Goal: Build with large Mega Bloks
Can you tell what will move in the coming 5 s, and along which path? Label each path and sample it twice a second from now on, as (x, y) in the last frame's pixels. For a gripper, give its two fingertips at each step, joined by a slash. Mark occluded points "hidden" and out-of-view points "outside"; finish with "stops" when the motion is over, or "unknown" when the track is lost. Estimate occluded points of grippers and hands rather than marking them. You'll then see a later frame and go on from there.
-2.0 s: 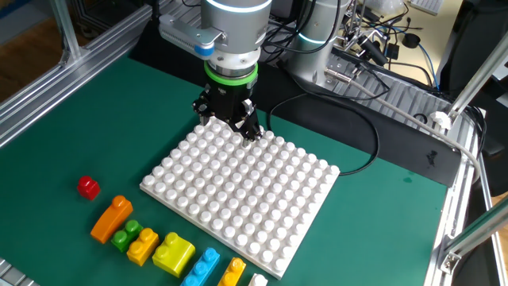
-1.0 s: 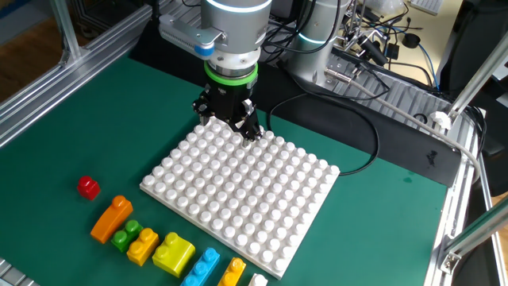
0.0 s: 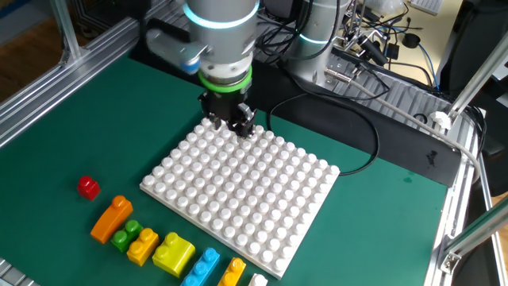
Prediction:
gripper: (216, 128)/(240, 140) (225, 122)/(244, 133) (235, 116)/(248, 126) (215, 132)/(226, 140) (190, 141)/(201, 149) (155, 142)/(167, 150) (126, 143)/(138, 152) (100, 148)/(112, 157) (95, 145)/(107, 154) (90, 148)/(102, 156) (95, 145)/(106, 153)

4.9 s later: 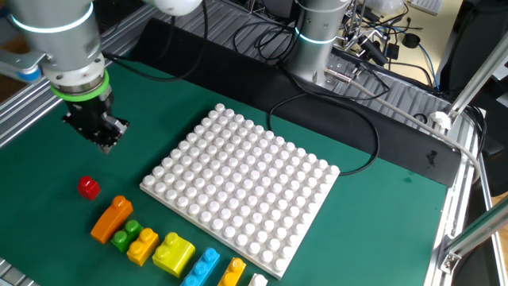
gripper: (95, 145)/(106, 153) (92, 147)/(103, 156) (94, 145)/(105, 154) (95, 144)/(105, 153) (94, 144)/(104, 153) (85, 149)/(96, 157) (80, 155)/(95, 165) (70, 166)/(87, 176) (69, 171)/(86, 182) (70, 177)/(87, 188) (71, 179)/(88, 190)

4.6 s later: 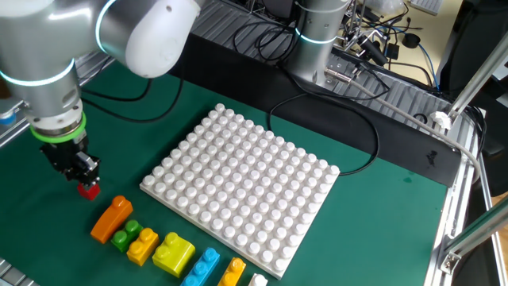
small red block: (89, 188) (87, 188) (85, 188) (84, 188) (84, 188) (84, 189) (86, 180) (102, 160) (133, 157) (148, 158) (161, 158)
gripper: (71, 178)/(87, 189) (71, 179)/(88, 190) (72, 180)/(89, 191) (72, 182)/(90, 192) (73, 183)/(90, 193) (75, 184)/(88, 192) (77, 177)/(89, 184) (94, 157)/(106, 164) (125, 154)/(136, 161) (141, 155)/(152, 162) (154, 155)/(165, 162)

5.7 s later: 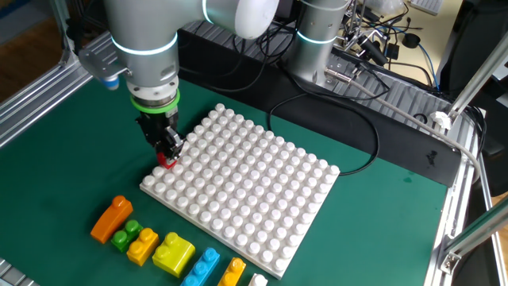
gripper: (160, 154)/(171, 162) (160, 158)/(171, 165) (158, 156)/(174, 165) (157, 153)/(178, 164) (152, 157)/(172, 170) (131, 173)/(151, 186) (108, 189)/(127, 201) (103, 199)/(121, 210) (103, 207)/(121, 218) (106, 208)/(123, 218) (110, 206)/(125, 215)

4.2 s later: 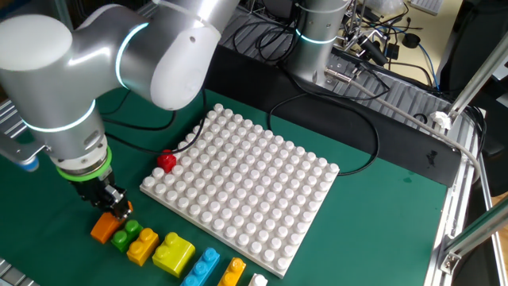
orange curved block: (111, 219) (113, 217) (115, 214) (120, 210) (137, 197) (154, 184) (161, 184) (167, 184) (171, 183) stops
gripper: (103, 209)/(121, 220) (107, 207)/(124, 217) (111, 205)/(126, 214) (117, 202)/(130, 210) (135, 189)/(148, 197) (152, 176)/(165, 184) (159, 176)/(172, 185) (166, 176)/(179, 185) (170, 176)/(183, 185) stops

